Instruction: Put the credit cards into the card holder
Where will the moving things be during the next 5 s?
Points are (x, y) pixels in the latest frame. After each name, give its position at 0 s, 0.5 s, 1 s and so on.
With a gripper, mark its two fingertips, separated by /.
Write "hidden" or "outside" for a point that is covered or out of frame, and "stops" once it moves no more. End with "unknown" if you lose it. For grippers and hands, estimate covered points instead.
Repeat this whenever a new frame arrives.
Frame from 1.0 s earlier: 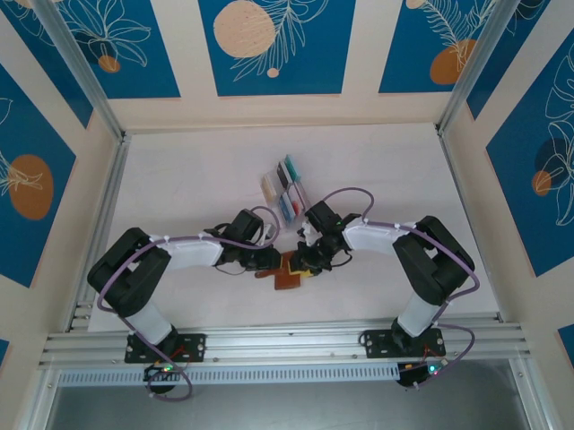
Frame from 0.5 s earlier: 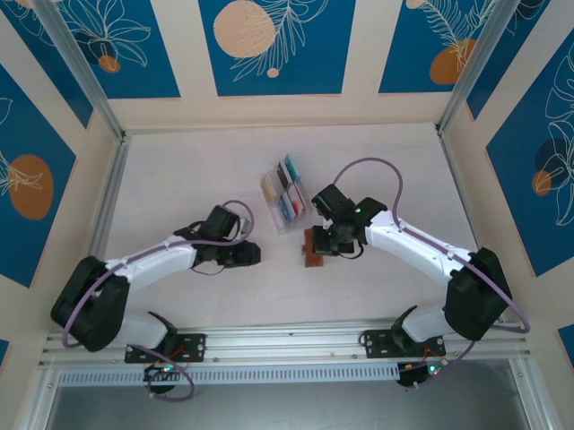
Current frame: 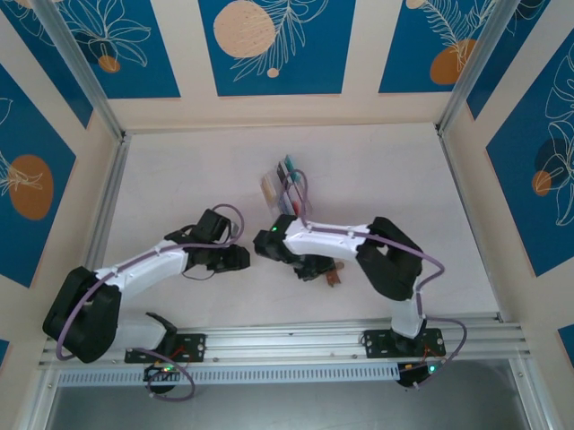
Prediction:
brown leather card holder: (325, 268) (312, 271) stops
robot's left gripper: (237, 264)/(247, 262) (239, 265)/(250, 263) (286, 256)/(300, 260) (291, 267)/(305, 272) stops
robot's right gripper: (326, 269)/(332, 266) (295, 252)/(308, 250) (331, 260)/(340, 261) (333, 263)/(338, 263) (333, 263)/(334, 263) (323, 262)/(323, 262) (315, 268)/(316, 268) (314, 270)/(315, 270) (316, 269)/(317, 269) (318, 266)/(327, 266) (316, 266)/(326, 266)

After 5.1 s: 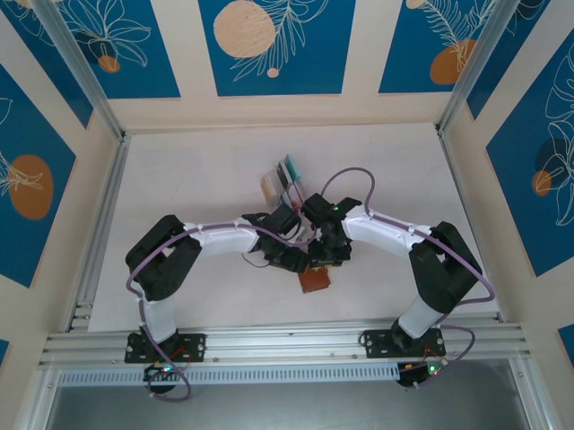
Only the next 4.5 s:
robot's left gripper: (292, 267)/(304, 271) (292, 267)/(304, 270) (292, 267)/(304, 270) (292, 267)/(303, 270) (292, 267)/(303, 270) (292, 267)/(303, 270) (285, 265)/(297, 268) (221, 222)/(251, 225) (164, 221)/(199, 220) (156, 217)/(188, 214)
robot's right gripper: (316, 266)/(326, 266) (323, 265)/(324, 265) (319, 265)/(320, 265) (316, 266)/(317, 266) (316, 268)/(316, 268) (315, 268)/(316, 268) (309, 261)/(319, 261) (315, 225)/(347, 227) (359, 214)/(391, 217) (370, 204)/(400, 206)

